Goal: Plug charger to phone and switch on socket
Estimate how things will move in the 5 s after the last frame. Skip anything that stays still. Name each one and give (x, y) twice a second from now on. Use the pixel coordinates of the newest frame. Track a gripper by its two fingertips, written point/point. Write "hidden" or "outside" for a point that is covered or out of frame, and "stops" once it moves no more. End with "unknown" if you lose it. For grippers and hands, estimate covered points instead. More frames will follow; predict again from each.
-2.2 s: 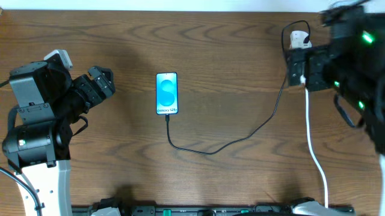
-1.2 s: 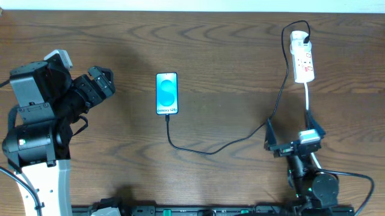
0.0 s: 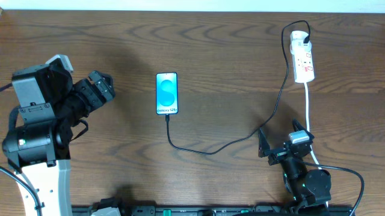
robot's left gripper: (83, 93)/(110, 78) (70, 88)/(105, 82) (91, 115)/(125, 117) (94, 122)/(126, 122) stops

